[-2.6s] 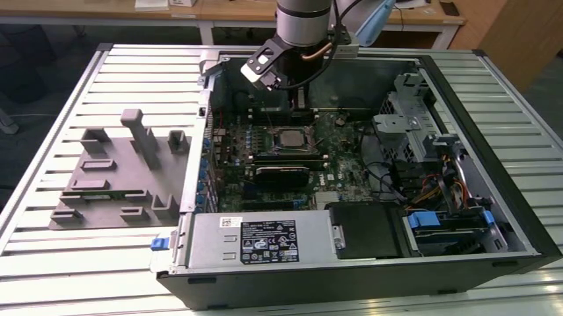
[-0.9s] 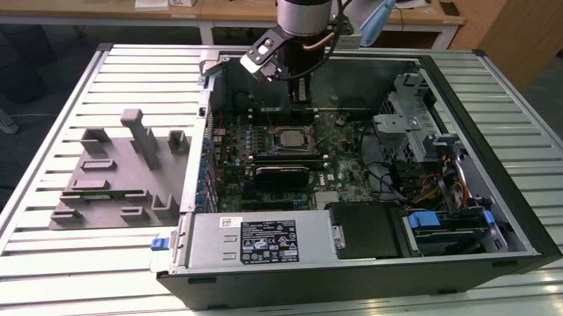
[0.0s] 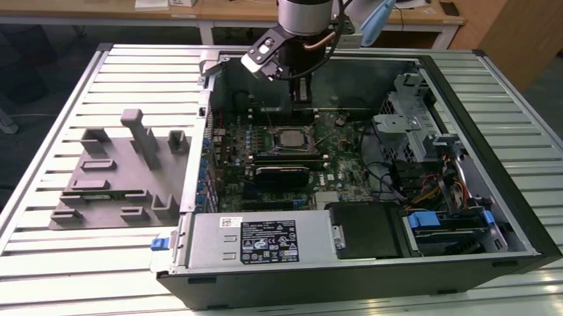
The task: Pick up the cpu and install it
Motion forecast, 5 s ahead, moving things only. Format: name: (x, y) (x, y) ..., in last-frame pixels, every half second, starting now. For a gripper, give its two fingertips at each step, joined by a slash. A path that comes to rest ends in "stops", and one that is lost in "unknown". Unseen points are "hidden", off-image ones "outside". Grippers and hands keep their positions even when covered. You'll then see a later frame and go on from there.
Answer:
gripper: (297, 117)/(297, 116) (299, 117)/(299, 116) (302, 116)/(302, 116) (305, 116)/(305, 116) (308, 116)/(308, 116) (312, 116)/(311, 116) (315, 116)/(315, 116) (318, 116)/(318, 116) (324, 116)/(324, 116) (332, 116)/(332, 116) (337, 116)/(337, 116)

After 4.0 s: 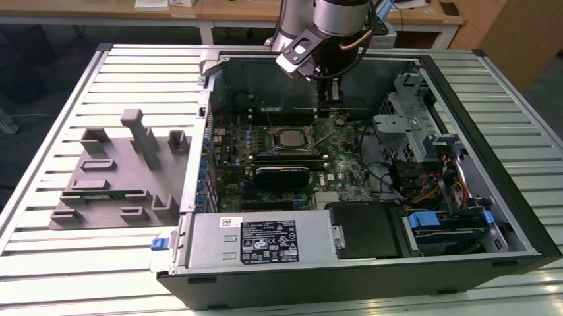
gripper: (324, 116)/(324, 116) (332, 116)/(332, 116) (337, 116)/(337, 116) (341, 116)/(341, 116) (344, 116)/(344, 116) (344, 118)/(344, 118) (343, 120)/(343, 120) (342, 122)/(342, 122) stops

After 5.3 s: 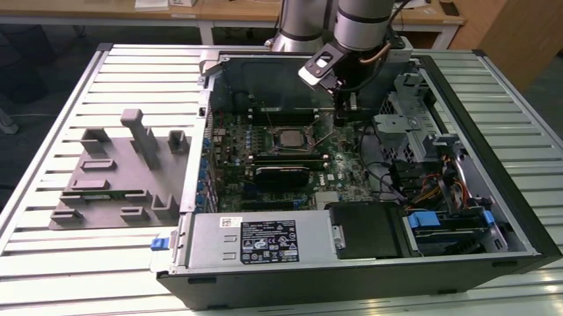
metal CPU socket retention bracket: (321, 130) (320, 129) (318, 129) (316, 128) (313, 128) (311, 127) (309, 127) (301, 133) (293, 138) stops
gripper: (338, 124)/(338, 124) (336, 124)/(336, 124) (333, 124)/(333, 124) (329, 124)/(329, 124) (325, 124)/(325, 124) (321, 124)/(321, 124) (318, 124)/(318, 124) (315, 124)/(315, 124) (315, 124)/(315, 124) (311, 125)/(311, 124) (307, 125)/(307, 125)

